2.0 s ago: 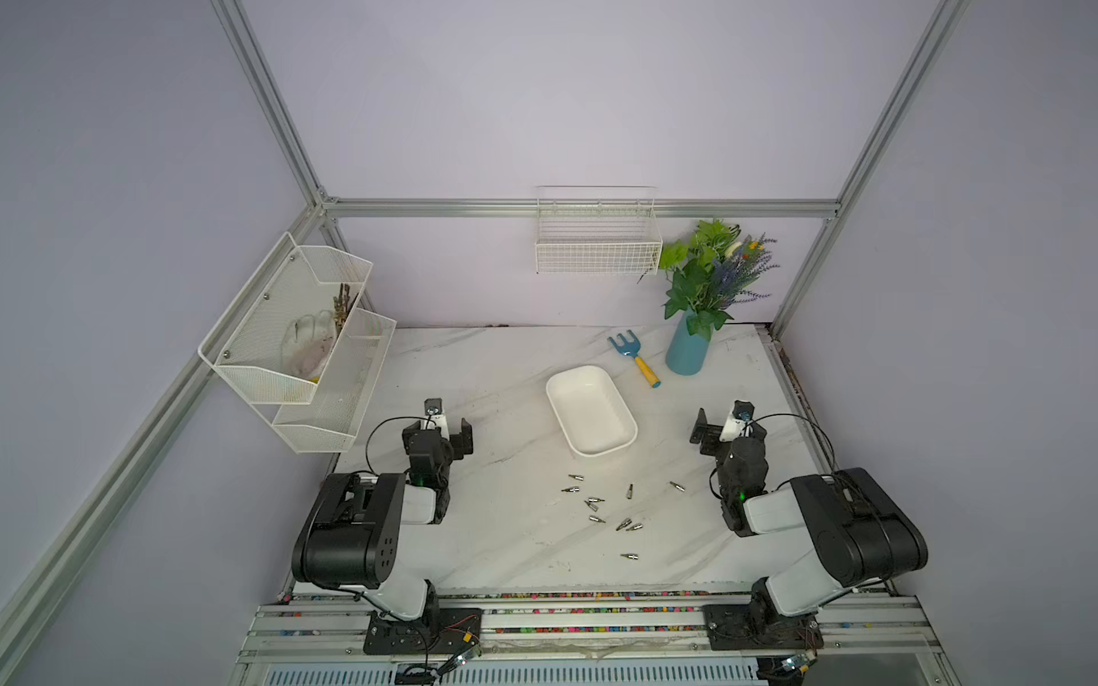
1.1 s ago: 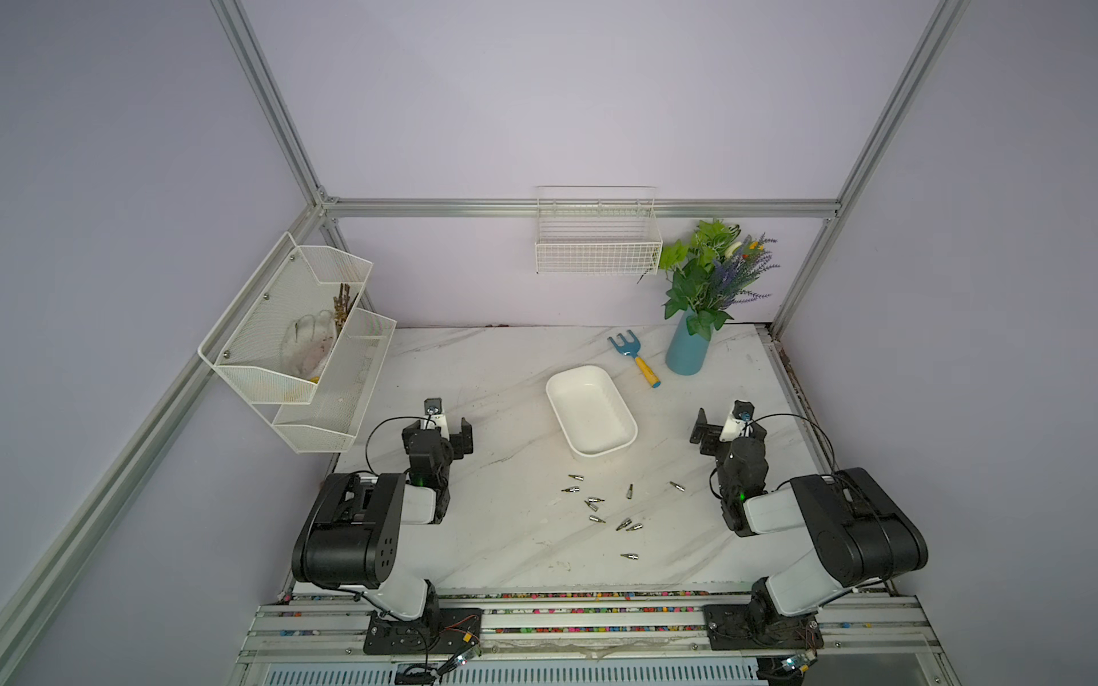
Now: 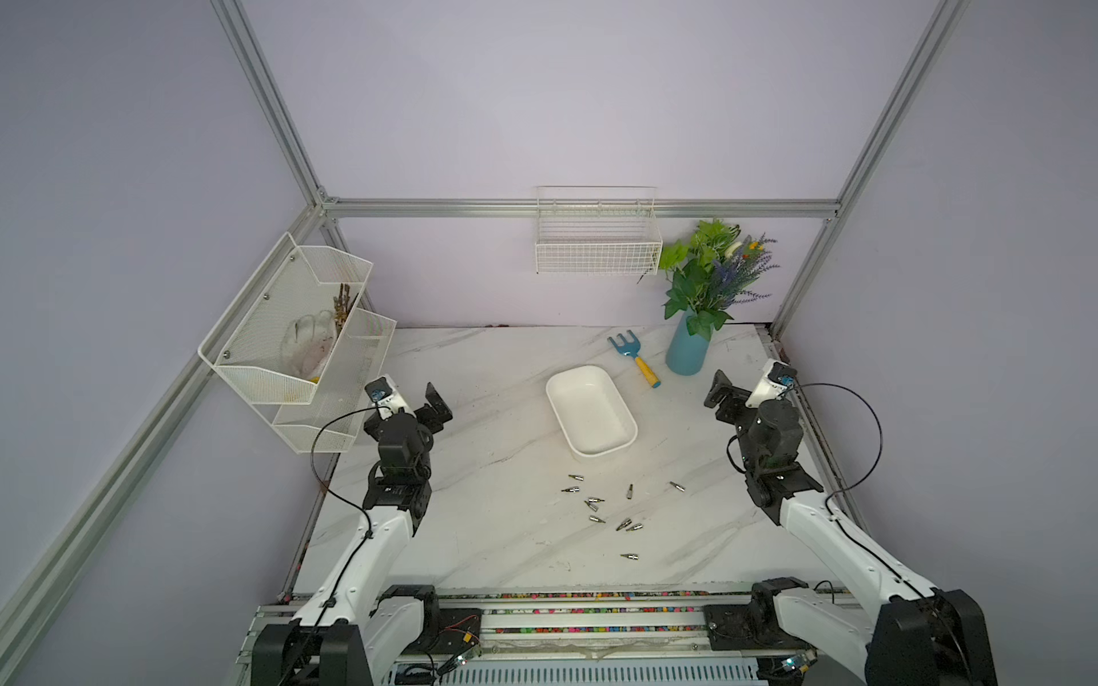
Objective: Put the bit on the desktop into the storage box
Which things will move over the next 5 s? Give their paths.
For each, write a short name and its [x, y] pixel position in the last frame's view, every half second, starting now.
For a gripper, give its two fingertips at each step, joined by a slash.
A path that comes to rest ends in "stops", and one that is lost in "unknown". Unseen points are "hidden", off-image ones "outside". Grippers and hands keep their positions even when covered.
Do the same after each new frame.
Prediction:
robot's left gripper: [387, 405]/[431, 385] [445, 419]/[483, 408] [500, 432]/[536, 430] stops
robot's right gripper: [717, 372]/[760, 386] [666, 406]/[700, 413] [657, 450]/[692, 455] [661, 475]/[689, 478] [660, 484]/[684, 486] [662, 490]/[679, 491] [666, 491]/[676, 491] [665, 492]/[675, 491] [668, 492]/[674, 492] [667, 472]/[671, 472] [621, 416]/[625, 417]

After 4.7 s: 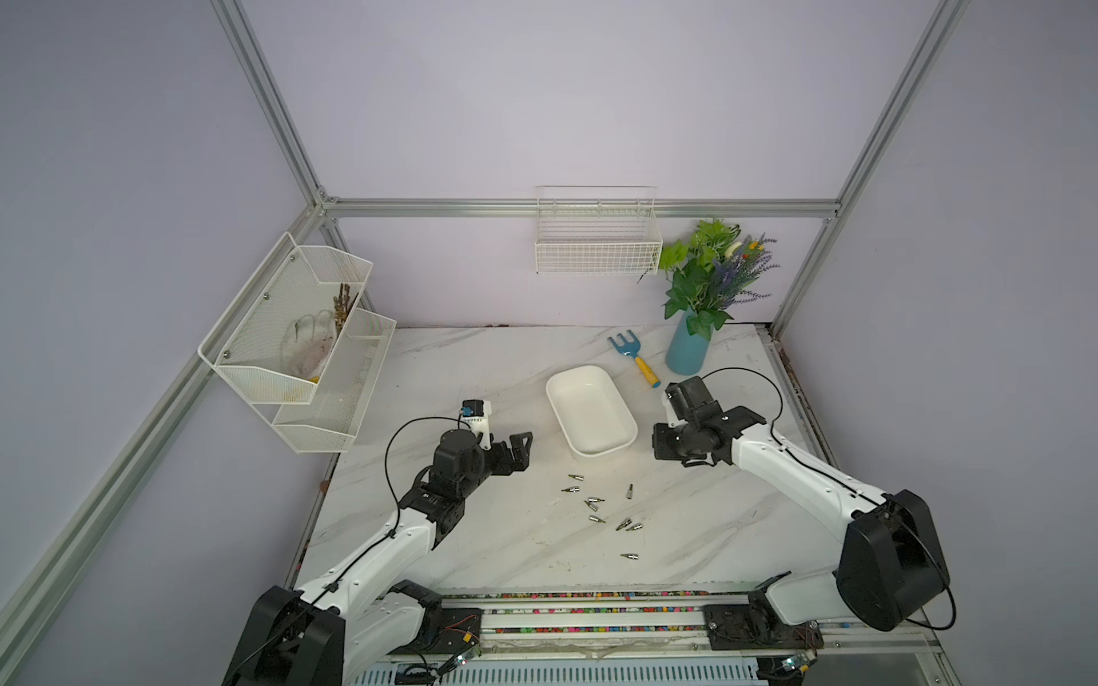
robot's right gripper: [655, 447]/[659, 447] [602, 412]/[606, 412] [586, 407]/[597, 408] [611, 411]/[628, 412] [633, 457]/[651, 457] [622, 493]/[639, 493] [618, 494]/[634, 494] [621, 493]/[633, 493] [625, 493]/[633, 493] stops

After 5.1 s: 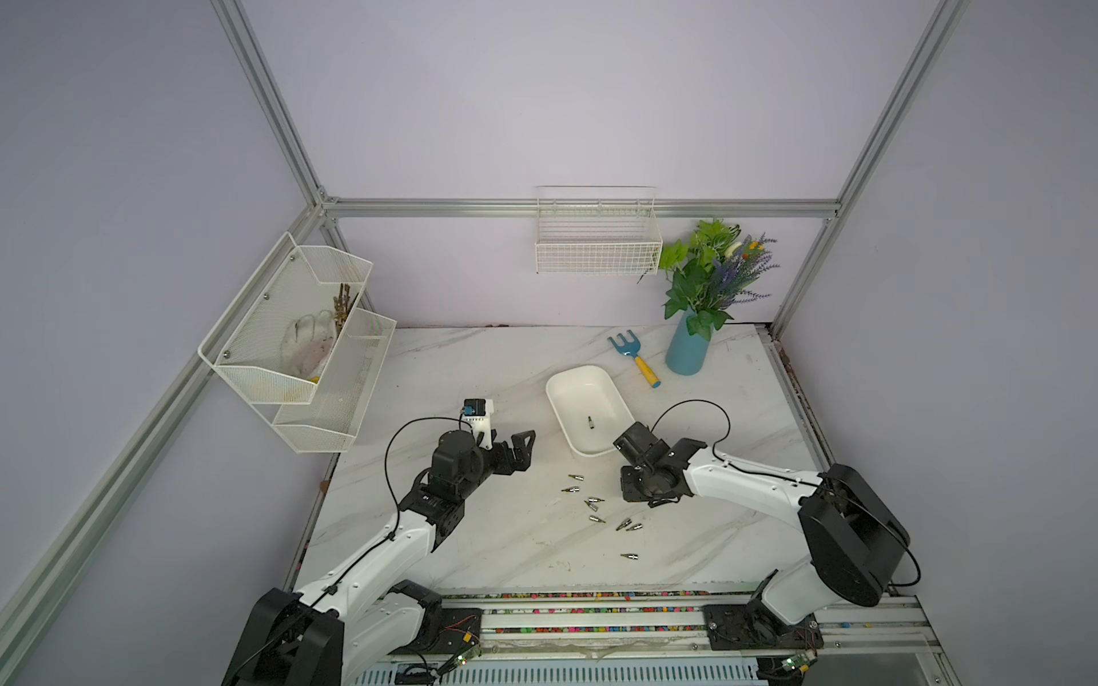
robot's left gripper: [497, 433]/[534, 434] [497, 432]/[534, 434] [496, 432]/[533, 434] [496, 432]/[533, 434] [501, 433]/[537, 436] [539, 451]/[574, 464] [565, 479]/[593, 494] [566, 481]/[590, 496] [568, 485]/[586, 497] [570, 487]/[581, 495] [572, 490]/[576, 493]
robot's right gripper: [632, 489]/[638, 489] [633, 483]/[639, 483] [610, 439]/[616, 439] [587, 422]/[592, 421] [596, 421]/[611, 421] [628, 453]/[649, 450] [638, 451]/[663, 451] [650, 457]/[674, 458] stops

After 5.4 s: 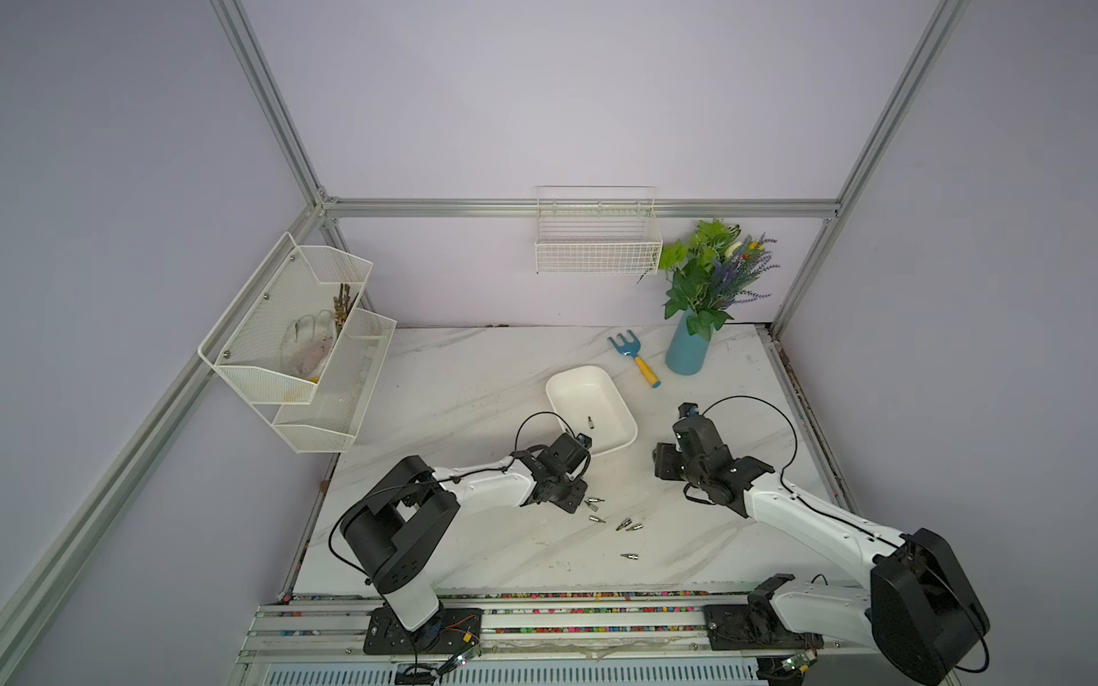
small metal bit: [590, 422] [590, 422] hidden hidden [595, 420] [601, 417] [607, 412] stops
robot's left gripper: [570, 491]/[574, 493] [568, 461]/[573, 463] [590, 415]/[595, 416] [576, 412]/[601, 419] [545, 413]/[586, 422] [501, 444]/[545, 454] stops
robot's right gripper: [654, 454]/[678, 455] [659, 453]/[682, 454] [663, 449]/[687, 451] [661, 449]/[686, 451] [647, 465]/[670, 466] [634, 506]/[654, 502] [624, 541]/[643, 533] [622, 559]/[637, 550] [625, 559]/[636, 553] stops

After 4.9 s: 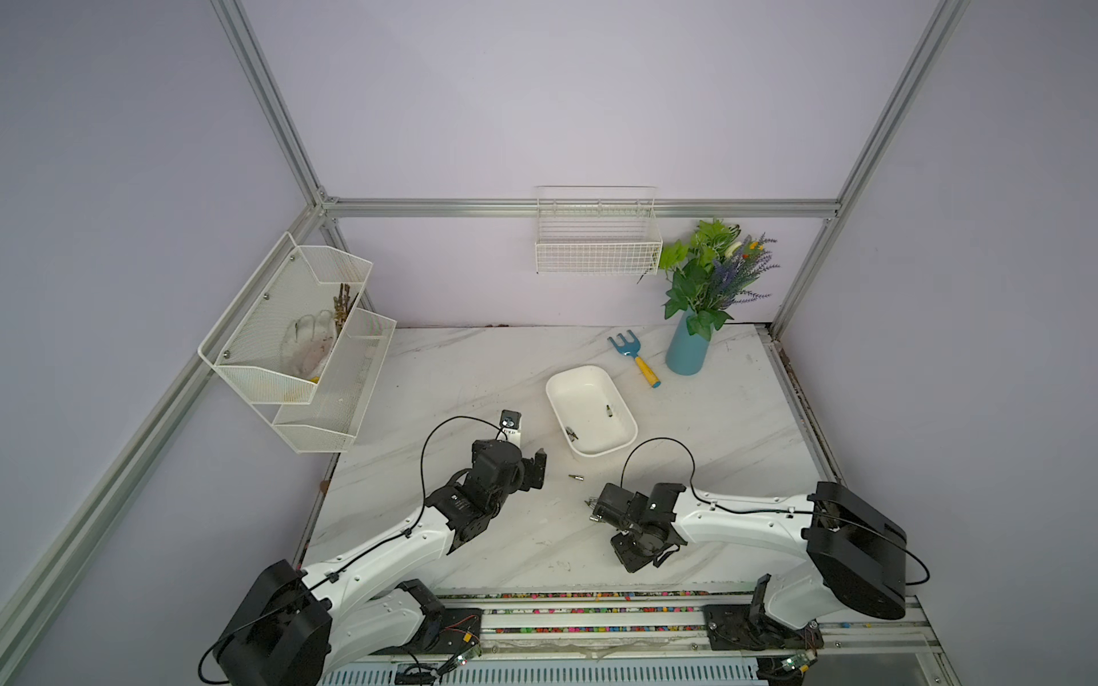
robot's left gripper: [498, 442]/[542, 451] [498, 441]/[542, 450] [499, 441]/[542, 451] [510, 446]/[552, 460] [534, 447]/[571, 469] [582, 467]/[613, 498] [596, 500]/[621, 526] [597, 512]/[617, 534] [594, 516]/[612, 536] [593, 521]/[605, 536] [593, 525]/[600, 533]
robot's right gripper: [631, 556]/[636, 553] [622, 518]/[627, 516] [613, 439]/[617, 438] [592, 423]/[599, 422] [609, 419]/[626, 418] [647, 446]/[690, 446] [685, 435]/[731, 444] [696, 436]/[740, 447] stops

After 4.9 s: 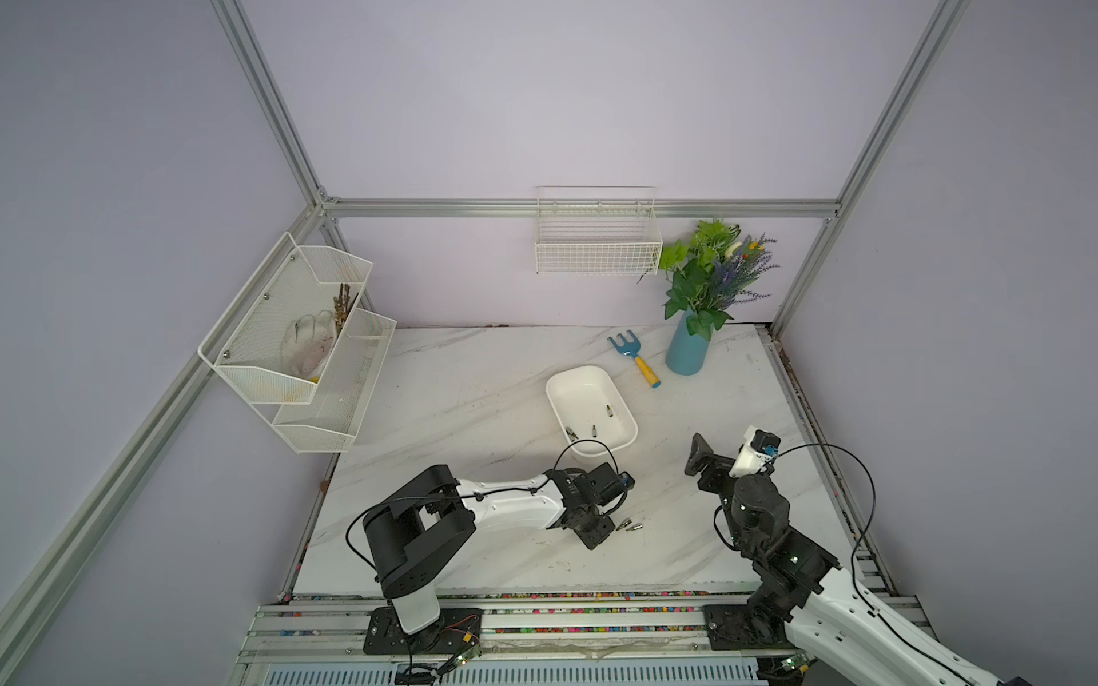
robot's left gripper: [593, 524]/[600, 532] [594, 527]/[597, 531] [590, 521]/[593, 524] [597, 450]/[601, 452] [591, 417]/[594, 419] [570, 404]/[599, 415] [502, 420]/[545, 423] [476, 441]/[521, 442] stops
robot's right gripper: [695, 435]/[740, 447] [695, 435]/[740, 447] [695, 435]/[740, 447] [695, 436]/[739, 447] [686, 440]/[730, 449] [654, 445]/[696, 444] [622, 457]/[653, 449] [587, 494]/[606, 483] [583, 512]/[598, 500] stops

